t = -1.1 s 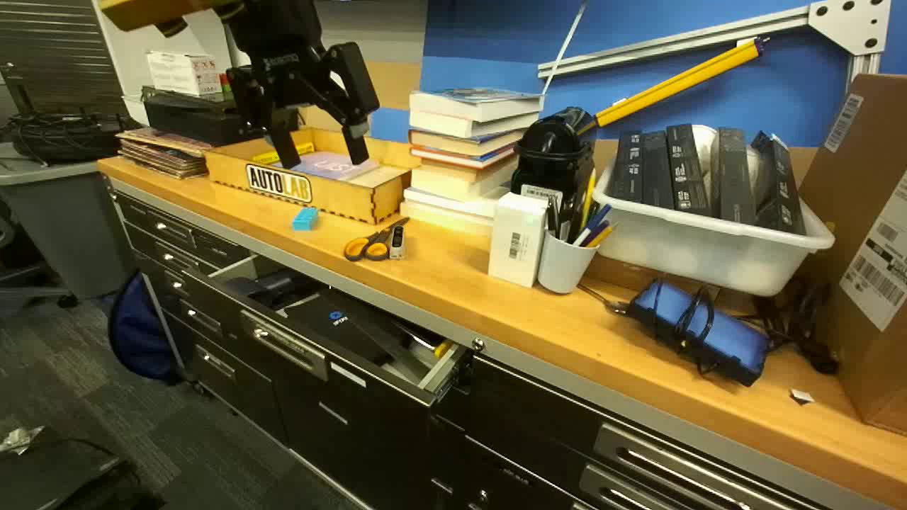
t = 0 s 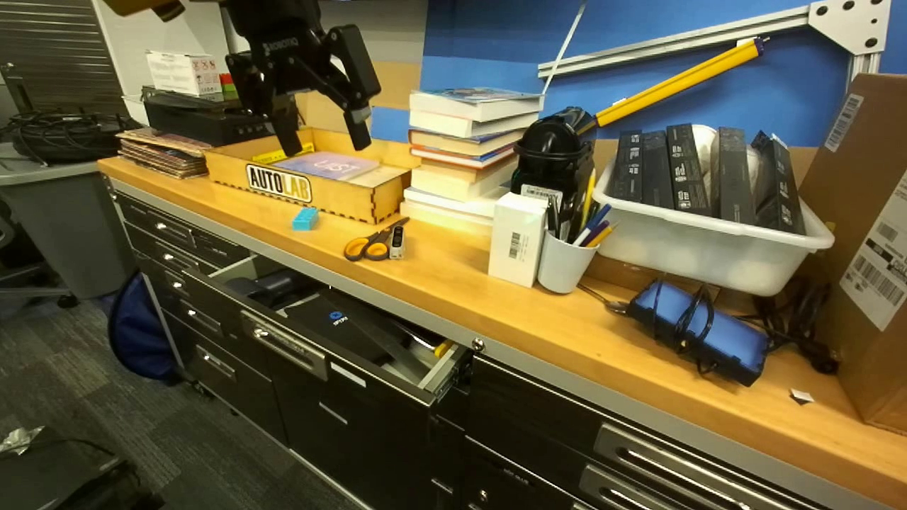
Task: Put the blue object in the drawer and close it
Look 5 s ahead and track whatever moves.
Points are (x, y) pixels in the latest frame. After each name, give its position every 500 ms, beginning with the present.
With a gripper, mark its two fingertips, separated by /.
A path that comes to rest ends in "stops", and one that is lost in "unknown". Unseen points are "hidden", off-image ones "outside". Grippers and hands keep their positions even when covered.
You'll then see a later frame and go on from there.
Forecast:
blue toy block: (305, 220) (305, 220) (305, 220) (305, 220) (305, 220) (305, 220) (307, 220) (313, 220) (316, 228) (321, 262) (328, 282)
gripper: (364, 147)/(300, 154) (375, 144)/(311, 151) (372, 167)/(315, 168) (372, 200)/(322, 201) (345, 207)/(298, 206) (330, 215)/(284, 216) (322, 223)/(293, 225) (325, 223)/(308, 224) (330, 225)/(310, 227) (337, 268)/(316, 269) (343, 282)/(322, 283)

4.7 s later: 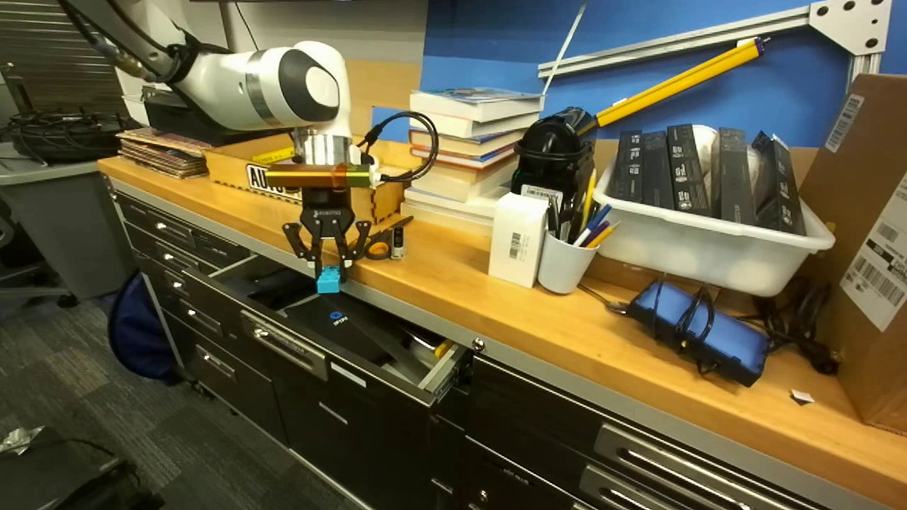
blue toy block: (329, 281) (328, 282) (309, 293) (296, 296) (303, 298) (313, 310) (323, 322) (323, 322) hidden hidden hidden
gripper: (343, 283)/(322, 284) (343, 282)/(322, 283) (325, 300)/(303, 300) (301, 303)/(282, 297) (315, 299)/(301, 291) (319, 302)/(300, 288) (336, 305)/(295, 289) (324, 355)/(275, 335) (326, 386)/(284, 360) (348, 361)/(322, 333) (356, 357)/(343, 331)

